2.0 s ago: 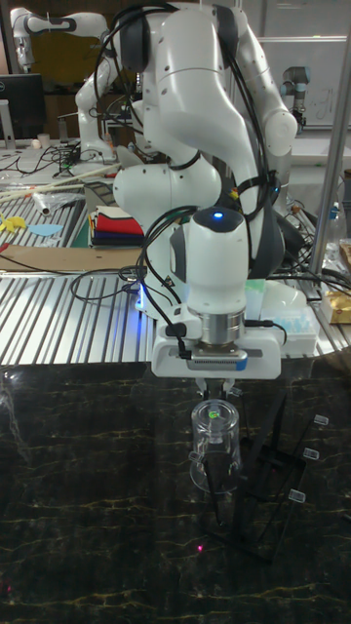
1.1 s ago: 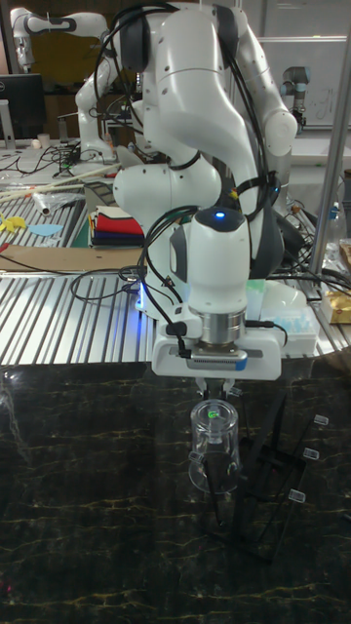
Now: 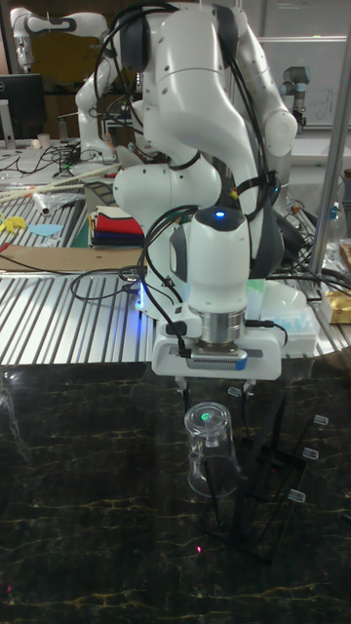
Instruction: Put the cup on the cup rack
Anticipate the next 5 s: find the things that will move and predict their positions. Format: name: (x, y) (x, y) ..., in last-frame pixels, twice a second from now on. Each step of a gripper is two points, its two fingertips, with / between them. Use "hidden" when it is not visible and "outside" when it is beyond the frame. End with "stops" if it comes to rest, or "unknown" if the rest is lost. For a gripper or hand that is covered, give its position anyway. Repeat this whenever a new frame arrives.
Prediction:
white two-finger gripper: (186, 415)/(242, 418) (188, 414)/(244, 417) (190, 409)/(247, 413) (192, 403)/(250, 407) (187, 395)/(246, 398) (170, 383)/(231, 387) (148, 358)/(208, 359) (133, 334)/(191, 333) (143, 321)/(199, 320) (137, 309)/(195, 308) (130, 299)/(187, 299)

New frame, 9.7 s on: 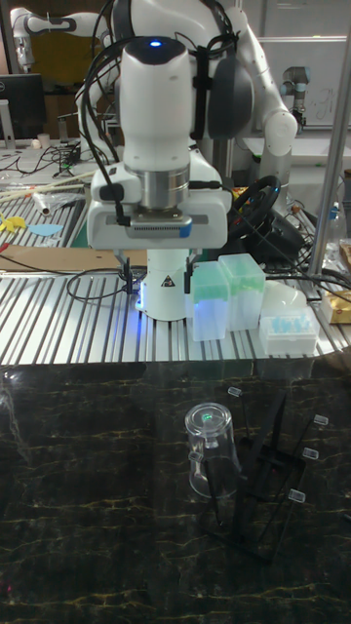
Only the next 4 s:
white two-finger gripper: (130, 294)/(188, 293) (133, 294)/(184, 293) (136, 294)/(181, 293) (141, 294)/(176, 293) (155, 294)/(163, 294) stops

